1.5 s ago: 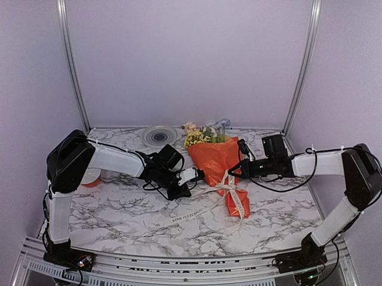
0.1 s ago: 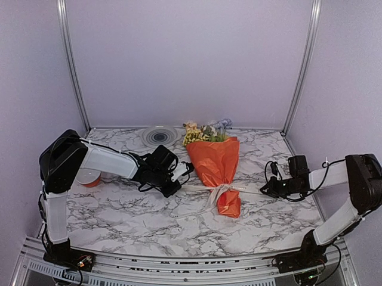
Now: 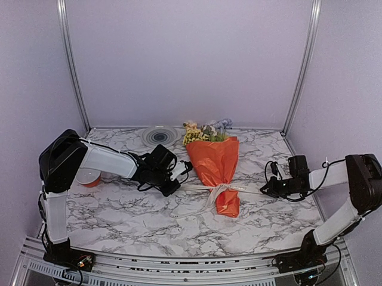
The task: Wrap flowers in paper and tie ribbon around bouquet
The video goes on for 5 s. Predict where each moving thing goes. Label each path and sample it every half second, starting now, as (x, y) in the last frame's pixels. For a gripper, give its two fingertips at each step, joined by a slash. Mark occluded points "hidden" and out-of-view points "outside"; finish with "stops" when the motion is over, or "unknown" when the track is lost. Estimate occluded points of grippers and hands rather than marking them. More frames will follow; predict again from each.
robot's left gripper: (177, 188)/(177, 188) (174, 185)/(174, 185) (164, 180)/(171, 189) (204, 198)/(206, 209) (210, 196)/(212, 201) (215, 197)/(216, 199) (206, 206)/(206, 206) (184, 222)/(184, 222) (177, 217)/(179, 228) (173, 176)/(181, 191) (176, 177)/(183, 192)
robot's right gripper: (261, 190)/(261, 190) (260, 192)/(260, 192) (257, 191)/(257, 191) (252, 191)/(252, 191) (251, 191)/(251, 191) (251, 190)/(251, 191) (248, 190)/(251, 191) (249, 174)/(256, 176) (243, 179)/(250, 182) (242, 180)/(249, 183) (247, 163)/(261, 157)

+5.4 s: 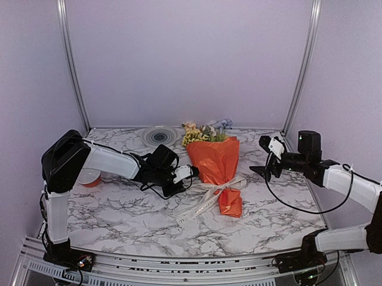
cream printed ribbon: (211, 197) (211, 197) (210, 195) (209, 195) (209, 193) (208, 191) stops
robot's left gripper: (182, 185)/(184, 191) (184, 189)/(184, 189) (185, 187)/(185, 187) (186, 186)/(186, 186) (192, 167)/(192, 167) (191, 161)/(191, 161) (189, 163)/(189, 163) (189, 164)/(189, 164) (181, 169)/(181, 169) (176, 190)/(176, 190) (168, 172)/(179, 191)
robot's right gripper: (250, 168)/(259, 145) (252, 194)/(251, 171) (247, 193)/(244, 174) (241, 191)/(240, 187) (242, 188)/(242, 187) (243, 198)/(243, 198) (245, 210)/(245, 210) (247, 212)/(247, 212) (248, 193)/(248, 192) (244, 179)/(244, 178) (252, 167)/(263, 145)

